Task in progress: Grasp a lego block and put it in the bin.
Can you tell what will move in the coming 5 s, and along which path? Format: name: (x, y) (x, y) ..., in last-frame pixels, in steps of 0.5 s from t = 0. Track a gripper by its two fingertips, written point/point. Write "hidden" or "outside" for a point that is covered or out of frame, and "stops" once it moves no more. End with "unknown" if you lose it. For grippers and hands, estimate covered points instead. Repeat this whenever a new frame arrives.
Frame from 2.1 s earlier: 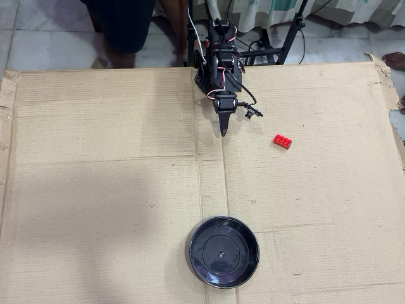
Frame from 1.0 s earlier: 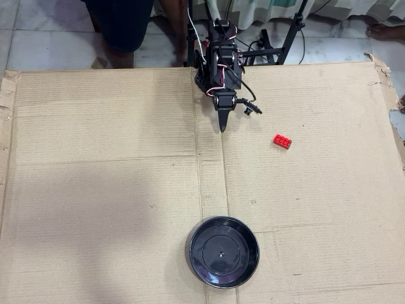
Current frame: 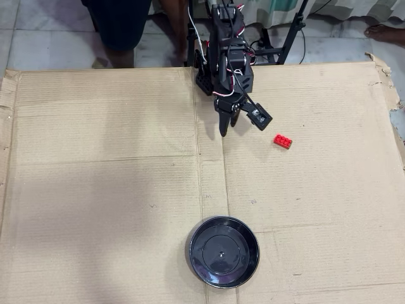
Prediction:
gripper: (233, 127)/(225, 136) (245, 124)/(237, 134) (259, 117)/(257, 128) (270, 119)/(269, 131) (285, 128)/(277, 139) (281, 119)/(268, 136) (282, 113)/(270, 130) (284, 124)/(274, 141) (285, 129)/(275, 146) (288, 135)/(278, 152) (287, 137)/(281, 145)

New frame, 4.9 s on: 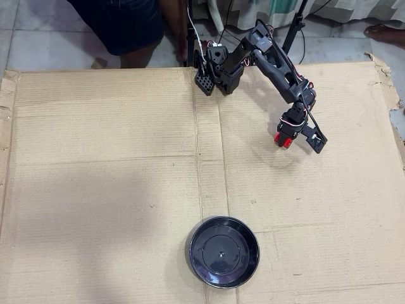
red lego block: (283, 140) (283, 141) (282, 151) (281, 167) (258, 198) (236, 229) (229, 242) (227, 249) (225, 246) (223, 240) (220, 234)
gripper: (287, 137)/(281, 146) (290, 143)/(287, 148) (287, 149)/(283, 154) (288, 170)/(283, 175) (273, 207)/(267, 210) (242, 239)/(234, 240) (235, 250)/(227, 251) (235, 258)/(226, 258) (228, 258)/(206, 258) (226, 236)/(205, 235) (226, 195)/(206, 195)

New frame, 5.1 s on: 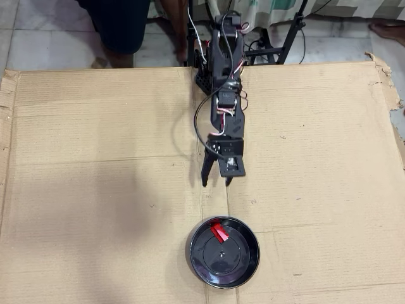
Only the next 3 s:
gripper: (226, 187)/(206, 187) (225, 156)/(207, 157) (225, 146)/(207, 146) (224, 142)/(217, 142) (222, 139)/(222, 139) stops

